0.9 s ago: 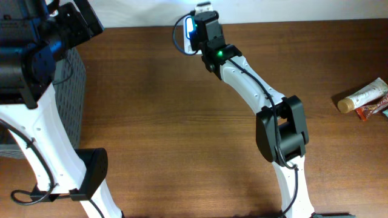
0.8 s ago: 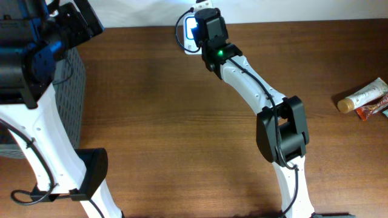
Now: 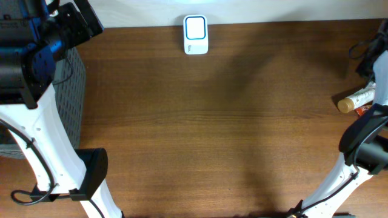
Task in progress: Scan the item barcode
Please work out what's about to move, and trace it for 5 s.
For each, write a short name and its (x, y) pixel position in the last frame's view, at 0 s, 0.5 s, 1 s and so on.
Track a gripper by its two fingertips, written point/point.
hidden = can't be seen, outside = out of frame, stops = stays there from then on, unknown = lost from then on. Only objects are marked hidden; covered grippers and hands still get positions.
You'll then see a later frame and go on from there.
robot's left gripper: (52, 30)/(92, 10) (52, 30)/(92, 10) (52, 30)/(92, 10) (52, 30)/(92, 10) (52, 30)/(92, 10) (52, 30)/(92, 10) (52, 30)/(92, 10) (52, 30)/(92, 10) (52, 30)/(92, 10) (45, 30)/(85, 10) (87, 69)/(129, 72)
robot's right gripper: (377, 76)/(382, 78) outside (302, 102)/(336, 117) (295, 110)/(329, 122) (268, 131)/(301, 126) (269, 130)/(303, 123) (270, 132)/(302, 130) (274, 132)/(306, 130) stops

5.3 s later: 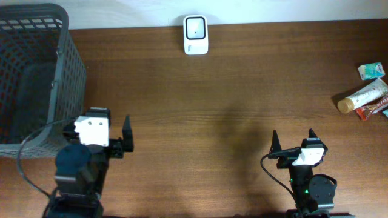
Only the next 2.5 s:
robot's left gripper: (86, 115)/(125, 116) (86, 136)/(122, 135) (90, 141)/(124, 137) stops

